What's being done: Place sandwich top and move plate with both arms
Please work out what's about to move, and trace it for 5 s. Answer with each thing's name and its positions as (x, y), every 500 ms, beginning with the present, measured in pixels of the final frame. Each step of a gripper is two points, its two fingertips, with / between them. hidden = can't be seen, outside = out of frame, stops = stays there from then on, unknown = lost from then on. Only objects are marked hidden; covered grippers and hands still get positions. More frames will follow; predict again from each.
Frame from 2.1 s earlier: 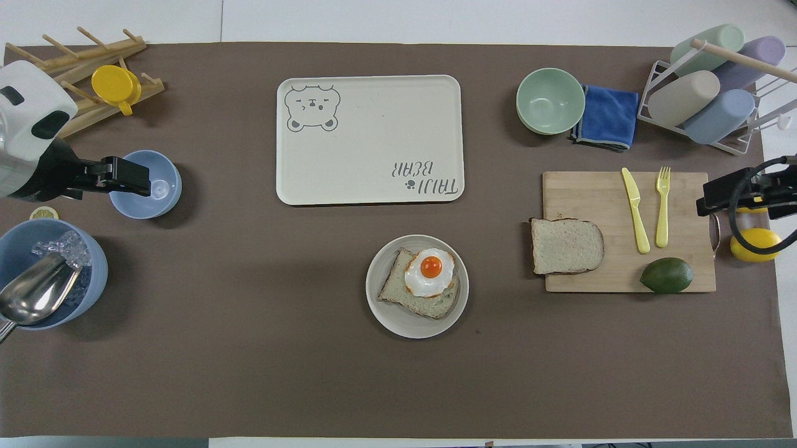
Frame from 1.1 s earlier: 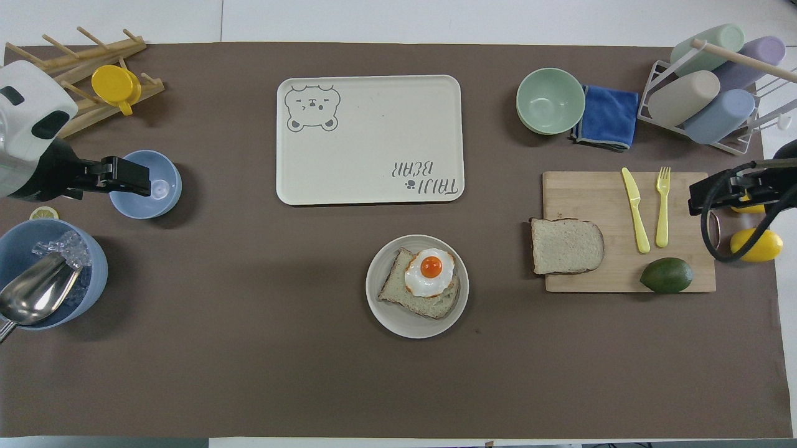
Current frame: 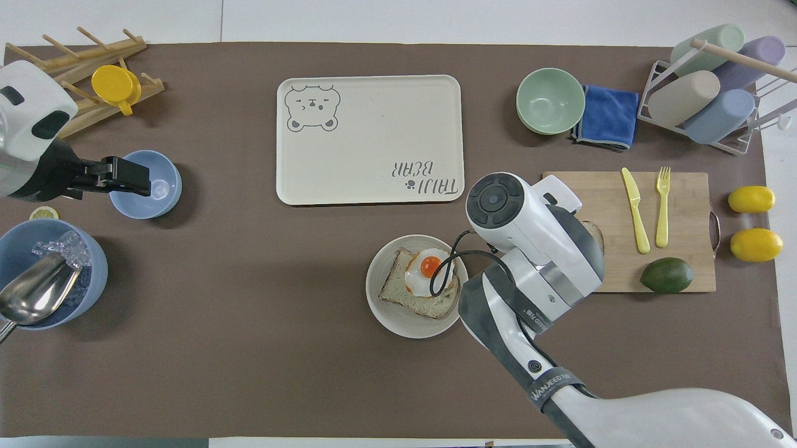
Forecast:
plain bread slice: (567, 246) (567, 246) (568, 246) (571, 246) (509, 249) (451, 264) (427, 267) hidden (420, 268) stops
robot's left gripper: (143, 186)/(78, 190) (143, 186)/(78, 190) (143, 186)/(78, 190) (143, 186)/(78, 190) (140, 186)/(75, 190) (130, 185)/(65, 191) (132, 186)/(67, 192) (144, 191)/(80, 197) (227, 202)/(172, 211) (326, 247)/(278, 255) (376, 279)/(333, 284)
robot's right gripper: (563, 249)/(515, 246) (565, 249)/(519, 245) (571, 254)/(532, 250) (555, 254)/(542, 253) (480, 262)/(475, 261) (430, 279)/(426, 279) (408, 274)/(401, 273) (432, 253)/(386, 246) (569, 207)/(509, 197) (682, 224)/(616, 213) (709, 233)/(643, 226)

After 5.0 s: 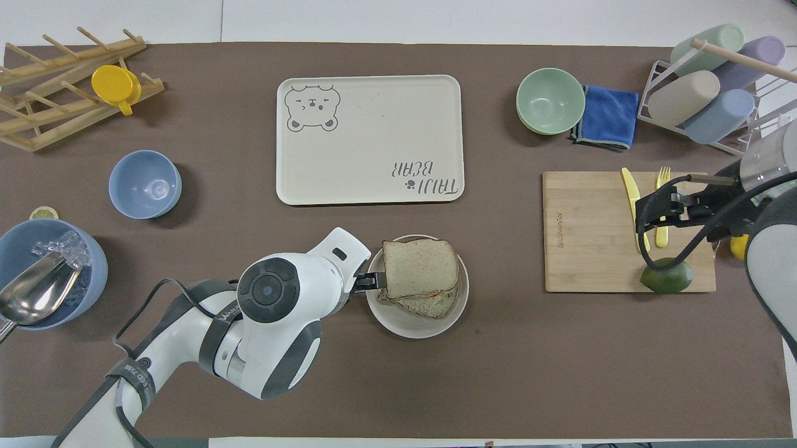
plain bread slice: (420, 268) (420, 268) (420, 268) (420, 268) (420, 268) (425, 271) (420, 261) (411, 226) (382, 152) (360, 107) (364, 107)
round white plate: (417, 286) (417, 286) (417, 286) (417, 286) (417, 286) (419, 293) (415, 283) (404, 250) (380, 177) (363, 130) (364, 131)
bread slice with fried egg: (420, 284) (420, 284) (420, 284) (420, 284) (420, 284) (424, 291) (419, 281) (408, 247) (383, 172) (364, 126) (366, 126)
robot's left gripper: (374, 278)/(330, 283) (382, 287)/(348, 289) (382, 290)/(356, 291) (381, 293)/(361, 293) (378, 293)/(365, 294) (373, 291)/(370, 291) (368, 284)/(366, 284) (353, 245)/(351, 246) (325, 174)/(323, 175) (314, 142)/(313, 143) (321, 139)/(314, 142)
robot's right gripper: (707, 233)/(641, 226) (736, 228)/(670, 223) stops

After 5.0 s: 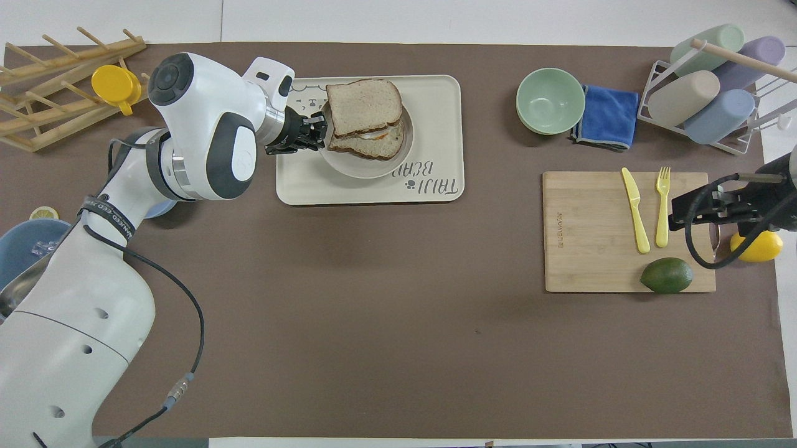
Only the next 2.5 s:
robot's left gripper: (320, 140)/(316, 142) (317, 123)/(283, 138) (247, 106)/(201, 122) (209, 124)/(153, 136) (134, 178)/(68, 182) (130, 211)/(63, 213)

